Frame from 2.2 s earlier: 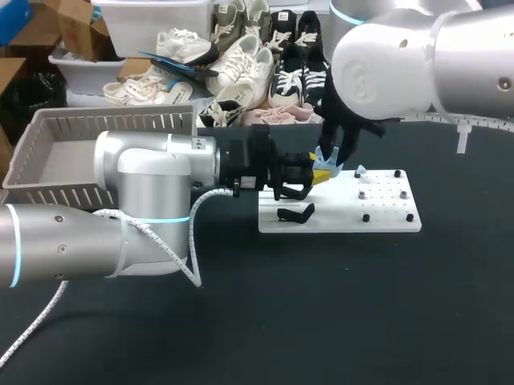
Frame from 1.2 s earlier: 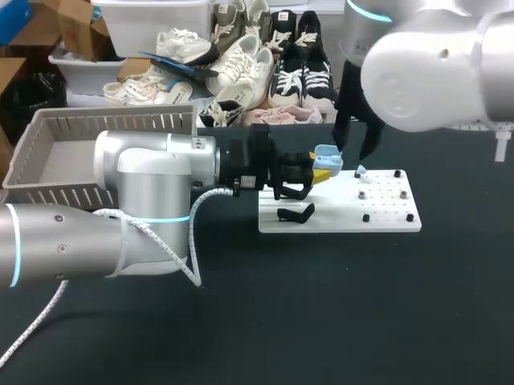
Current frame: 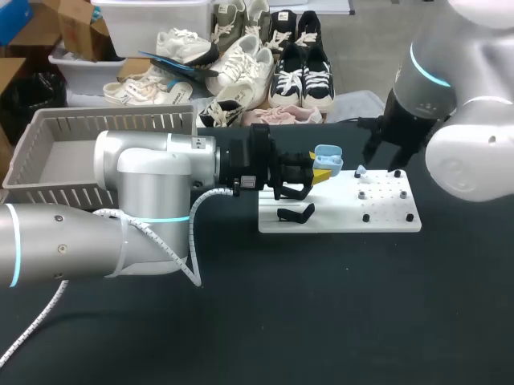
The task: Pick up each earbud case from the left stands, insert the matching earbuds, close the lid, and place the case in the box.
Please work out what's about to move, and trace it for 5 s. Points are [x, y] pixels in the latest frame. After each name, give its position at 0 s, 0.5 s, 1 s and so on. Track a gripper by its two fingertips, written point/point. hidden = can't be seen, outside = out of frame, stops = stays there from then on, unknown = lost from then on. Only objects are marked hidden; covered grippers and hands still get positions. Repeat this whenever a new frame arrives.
light blue earbud: [361, 170] [361, 170] [361, 170] [361, 170] [361, 170] [361, 170] [360, 170] [362, 170] [371, 163] [380, 175] [379, 197]
robot's right gripper: [370, 162]/[389, 168] [360, 165]/[381, 172] [357, 164]/[377, 172] [352, 166]/[371, 175] [353, 167]/[370, 175] [356, 168]/[368, 174] [357, 171]/[366, 176] [358, 170]/[364, 173] [366, 163]/[373, 166] [377, 175]/[385, 176] [376, 206]/[384, 205]

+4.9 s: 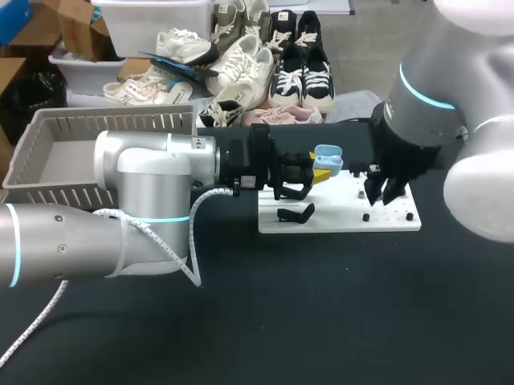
light blue earbud: [379, 197] hidden hidden hidden [328, 152] [329, 155] stops
robot's right gripper: [375, 200]/[384, 199] [362, 206]/[370, 204] [329, 178]/[336, 175] [319, 152]/[326, 149] [323, 149]/[330, 147] [323, 153]/[330, 151] stops

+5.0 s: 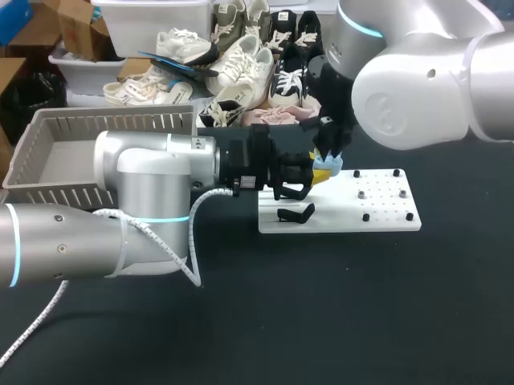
light blue earbud case: [328, 161] [328, 161] [328, 161] [328, 161] [328, 161] [328, 161] [328, 161] [328, 161] [328, 161] [327, 161] [309, 155]
robot's left gripper: [326, 163]/[328, 173] [326, 163]/[328, 173] [326, 163]/[328, 173] [326, 164]/[328, 174] [326, 164]/[328, 174] [326, 164]/[328, 173] [326, 164]/[328, 173] [326, 163]/[328, 173] [326, 163]/[328, 173] [326, 164]/[328, 173] [312, 154]/[314, 163]
robot's right gripper: [324, 156]/[331, 154] [324, 156]/[331, 154] [322, 156]/[329, 154] [321, 159]/[328, 156] [320, 158]/[327, 156] [320, 158]/[327, 156] [318, 159]/[330, 155] [320, 138]/[334, 134] [329, 137]/[345, 135] [330, 145]/[345, 143] [343, 148]/[360, 149]

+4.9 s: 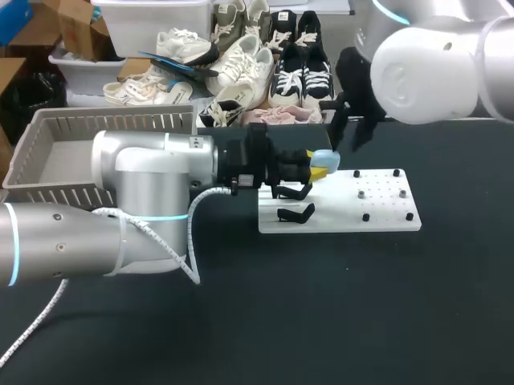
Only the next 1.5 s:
light blue earbud case: [324, 162] [250, 128] [181, 123] [158, 148]
robot's left gripper: [323, 161]/[325, 171] [247, 127]/[251, 136] [178, 122]/[183, 132] [155, 148]/[161, 157]
robot's right gripper: [335, 148]/[352, 147] [380, 161]/[400, 163] [384, 174]/[403, 178] [379, 179]/[398, 182]

